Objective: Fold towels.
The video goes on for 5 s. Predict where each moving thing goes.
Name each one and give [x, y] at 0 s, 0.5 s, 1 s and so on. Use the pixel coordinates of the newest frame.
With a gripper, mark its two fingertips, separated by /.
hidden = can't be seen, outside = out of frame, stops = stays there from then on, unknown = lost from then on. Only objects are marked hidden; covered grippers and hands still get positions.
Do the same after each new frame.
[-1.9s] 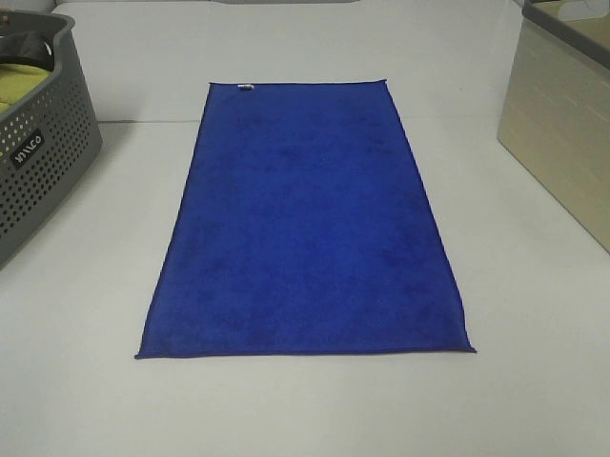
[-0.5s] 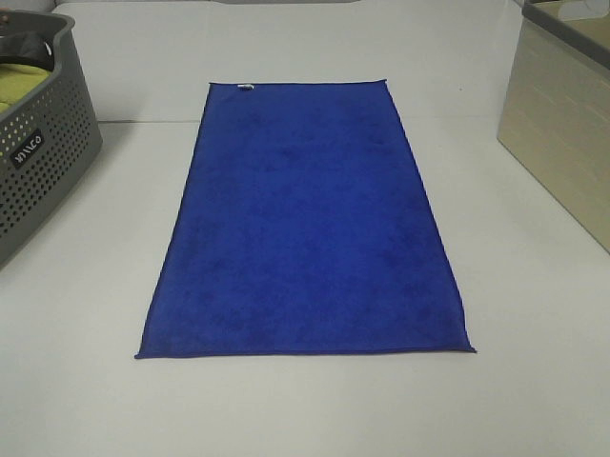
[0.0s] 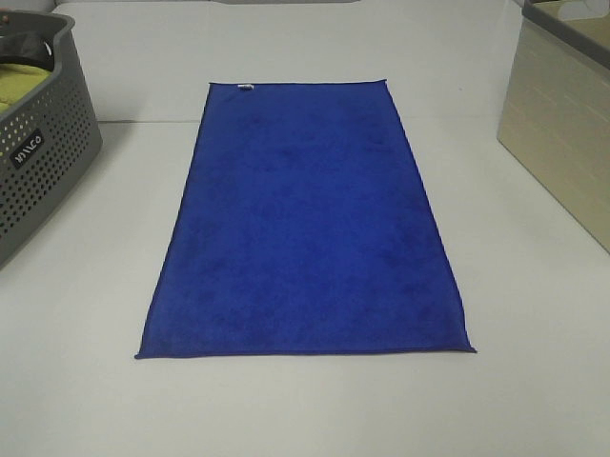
left gripper: outside outside outside outside outside outside [69, 245]/[8, 271] [124, 264]/[72, 292] [160, 285]/[114, 313] [180, 289]/[141, 317] [192, 301]/[176, 314]
right gripper: outside outside outside outside outside outside outside [529, 280]/[583, 300] [492, 291]/[538, 318] [465, 294]/[504, 325] [444, 310]/[466, 326]

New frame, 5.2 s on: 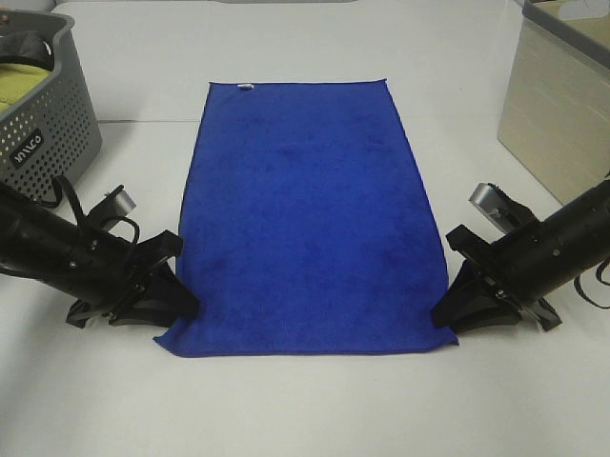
blue towel: [304, 229] [305, 253] [306, 279] [306, 304] [307, 274] [310, 231] [314, 189] [305, 176] [305, 179] [306, 183] [307, 187]
left gripper: [196, 307]/[192, 313] [172, 343]/[167, 350] [146, 383]/[140, 392] [119, 418]/[115, 431] [141, 338]/[137, 349] [177, 224]/[172, 233] [213, 110]/[208, 116] [203, 101]/[199, 108] [216, 103]/[197, 114] [231, 105]/[195, 120] [234, 120]/[186, 140]
right gripper: [435, 318]/[449, 326] [459, 357]/[469, 366] [484, 401]/[491, 409] [507, 439]/[514, 441] [488, 347]/[494, 358] [462, 226]/[468, 234] [437, 105]/[441, 110] [416, 107]/[422, 111] [413, 113]/[428, 120] [410, 120]/[436, 129] [413, 136]/[446, 148]

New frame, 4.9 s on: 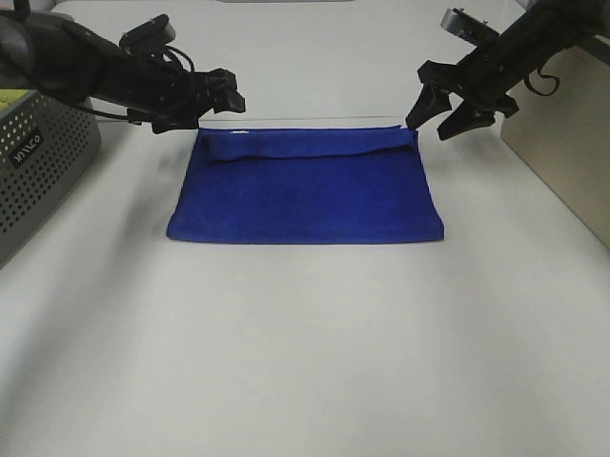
blue towel: [307, 187] [307, 187] [307, 187] [308, 187] [308, 201] [307, 235] [297, 230] [297, 197] stops
left gripper: [242, 107]/[194, 125] [213, 155]/[164, 180] [213, 188]/[167, 210] [216, 208]/[195, 218] [212, 235]/[205, 236] [195, 271]/[189, 273] [182, 248]/[176, 249] [188, 185]/[183, 186] [204, 171]/[198, 172] [227, 153]/[179, 167] [206, 142]/[150, 157]
right gripper: [409, 125]/[441, 135] [422, 168]/[460, 183] [424, 208]/[463, 228] [420, 221]/[438, 232] [426, 245]/[433, 250] [448, 282]/[457, 288] [444, 256]/[453, 263] [422, 174]/[428, 180] [411, 178]/[417, 183] [401, 185]/[433, 199] [403, 153]/[448, 170]

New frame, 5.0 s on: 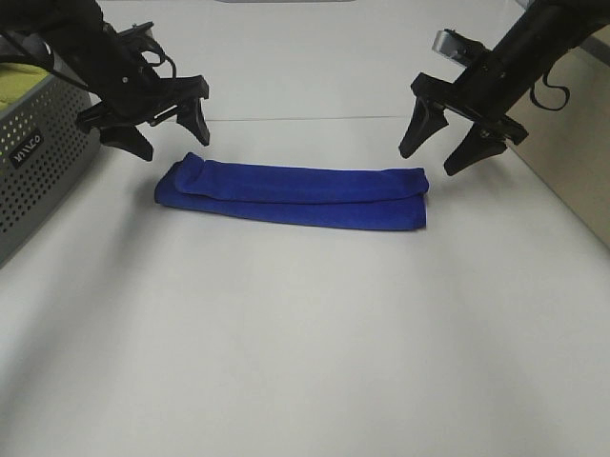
blue towel: [294, 196] [294, 196] [294, 196] [284, 192] [251, 179] [261, 178] [286, 183] [303, 186] stops
left gripper: [206, 142]/[150, 157] [208, 165]/[154, 175] [210, 180]/[170, 186] [199, 166]/[190, 167] [176, 125]/[168, 125] [224, 120]/[207, 125] [299, 128]/[269, 140] [329, 117]/[291, 136] [271, 70]/[233, 91] [232, 42]/[194, 66] [233, 47]/[194, 70]
right gripper: [403, 153]/[448, 170] [411, 159]/[457, 174] [414, 161]/[459, 175] [414, 161]/[459, 175] [414, 161]/[459, 175] [414, 161]/[459, 175] [414, 161]/[459, 175] [385, 153]/[430, 169] [299, 128]/[343, 149] [236, 121]/[279, 146] [264, 147]/[301, 175]

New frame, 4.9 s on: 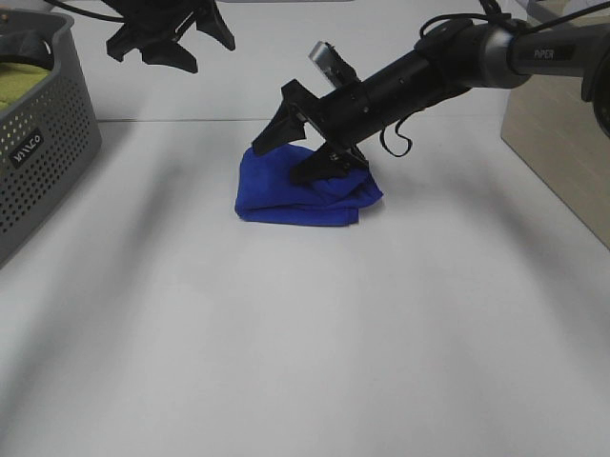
left gripper: [233, 47]/[194, 70] [233, 48]/[194, 71] [224, 51]/[184, 70] [217, 52]/[176, 69] outside outside outside outside outside outside outside
right gripper: [255, 149]/[294, 176] [288, 141]/[320, 173] [301, 137]/[336, 165] [335, 126]/[377, 147] [440, 128]/[502, 137] [580, 238]/[605, 246] outside outside outside outside outside

